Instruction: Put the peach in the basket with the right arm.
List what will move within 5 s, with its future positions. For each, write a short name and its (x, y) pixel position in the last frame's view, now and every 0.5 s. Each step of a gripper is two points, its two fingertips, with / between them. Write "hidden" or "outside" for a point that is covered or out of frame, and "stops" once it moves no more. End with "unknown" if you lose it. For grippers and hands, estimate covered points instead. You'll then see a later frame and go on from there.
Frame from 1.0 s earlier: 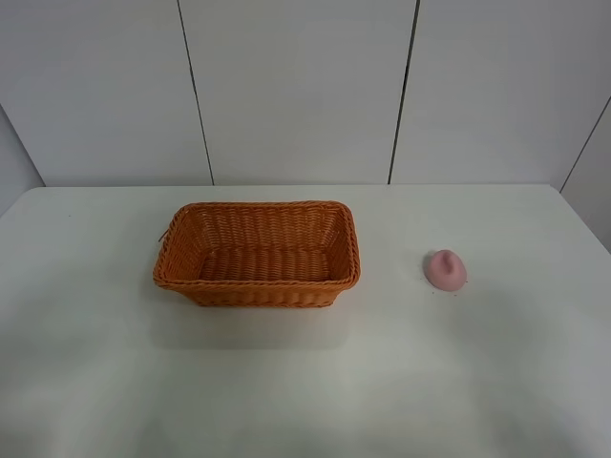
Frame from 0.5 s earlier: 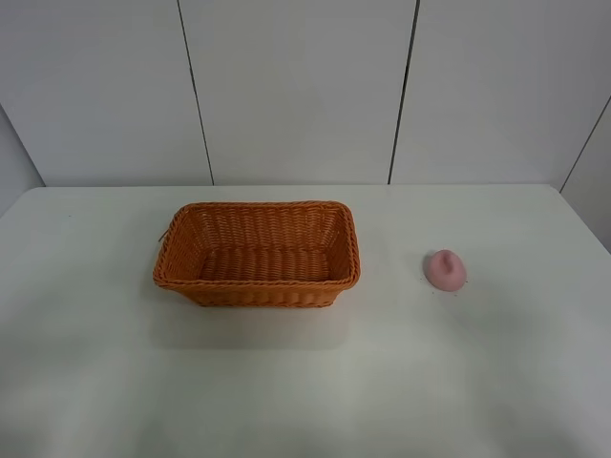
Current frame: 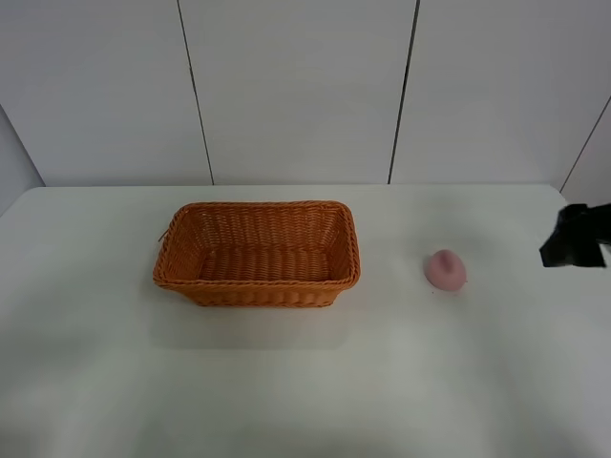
pink peach: (446, 270) (446, 270) (447, 270) (447, 271) (457, 231) (468, 171) (409, 157) (291, 193) (261, 237) (255, 252) (252, 259)
black robot gripper: (545, 266)/(606, 266) (469, 233)/(533, 229) (455, 251)/(502, 245) (441, 269)/(470, 261) (446, 235)/(468, 226) (459, 173)/(480, 163) (400, 160)/(421, 148) (281, 194)/(300, 183) (248, 236)/(274, 225) (249, 184)/(299, 169) (295, 148)/(353, 134)

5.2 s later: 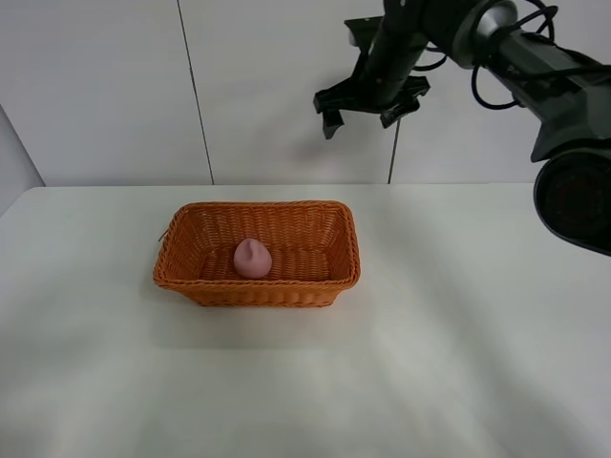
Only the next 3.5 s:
black robot gripper: (327, 138)/(385, 127) (449, 125)/(509, 123) (496, 164)/(557, 162) (528, 213)/(591, 210) (548, 243)/(609, 239) outside outside outside

